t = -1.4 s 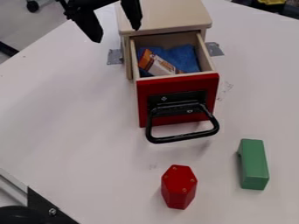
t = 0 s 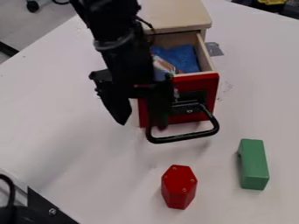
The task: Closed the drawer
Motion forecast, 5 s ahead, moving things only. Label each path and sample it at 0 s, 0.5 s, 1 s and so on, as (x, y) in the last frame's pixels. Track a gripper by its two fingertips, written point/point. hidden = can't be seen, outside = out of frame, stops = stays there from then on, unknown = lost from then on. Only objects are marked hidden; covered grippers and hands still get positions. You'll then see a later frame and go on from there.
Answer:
red drawer with black handle: (174, 85) (174, 85) (174, 85) (174, 85) (174, 85) (174, 85) (174, 85) (171, 77) (168, 66) (165, 56) (164, 54)
red hexagonal block: (179, 187) (179, 187) (179, 187) (179, 187) (179, 187) (179, 187) (185, 187) (182, 189) stops
black robot gripper: (123, 124)/(162, 129) (126, 140)/(164, 150) (130, 156)/(166, 172) (135, 164)/(172, 182) (146, 170)/(184, 189) (167, 169)/(204, 188) (169, 164)/(205, 184) (167, 153)/(202, 171) (170, 131)/(203, 143) (173, 109)/(206, 117) (181, 103)/(214, 109)

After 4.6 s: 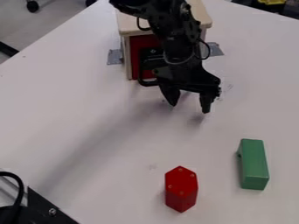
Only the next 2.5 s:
black robot gripper: (174, 106)/(206, 113) (177, 101)/(210, 106) (156, 86)/(189, 89) (137, 70)/(170, 73) (127, 63)/(162, 69) (122, 61)/(158, 67)

